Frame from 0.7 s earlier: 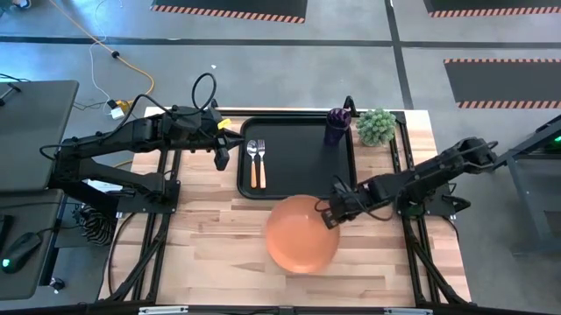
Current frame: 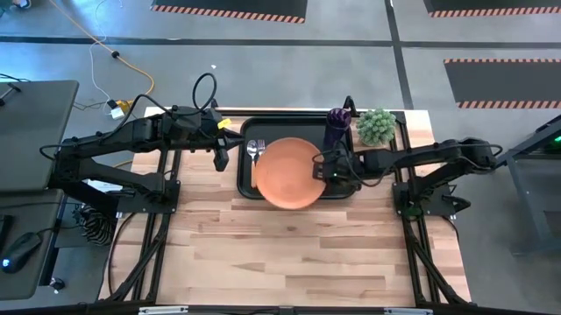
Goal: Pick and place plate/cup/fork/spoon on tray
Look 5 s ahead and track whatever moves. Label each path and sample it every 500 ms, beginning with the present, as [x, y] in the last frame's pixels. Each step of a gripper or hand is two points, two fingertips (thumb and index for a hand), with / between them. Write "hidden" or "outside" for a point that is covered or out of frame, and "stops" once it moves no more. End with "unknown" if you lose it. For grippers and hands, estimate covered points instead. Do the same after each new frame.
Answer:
orange plate: [291, 173] [295, 164] [297, 162] stops
robot's left gripper: [242, 136]/[244, 139] [242, 136]/[244, 139] [242, 136]/[243, 140] [242, 136]/[243, 140] [242, 136]/[243, 139] [242, 136]/[243, 139] [242, 136]/[244, 139] [243, 141]/[244, 145] [248, 156]/[248, 160] [230, 163]/[229, 166] [214, 164]/[213, 167]
robot's right gripper: [323, 181]/[323, 181] [325, 174]/[325, 174] [327, 173]/[327, 173] [326, 172]/[326, 172] [327, 172]/[328, 172] [327, 171]/[331, 173] [325, 168]/[329, 169] [310, 165]/[313, 164] [298, 155]/[298, 151] [299, 146]/[299, 142] [300, 142]/[300, 138]

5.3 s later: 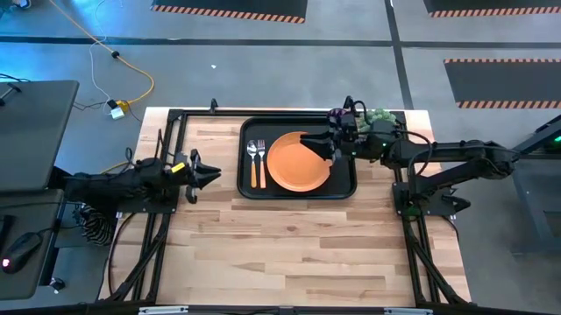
human hand: outside outside outside outside outside outside outside outside outside [5, 257]/[21, 257] [18, 240]/[32, 238]
robot's right gripper: [302, 140]/[301, 137] [344, 135]/[343, 131] [375, 149]/[374, 144] [356, 167]/[355, 163] [351, 173]/[350, 169] [347, 177]/[347, 173] stops

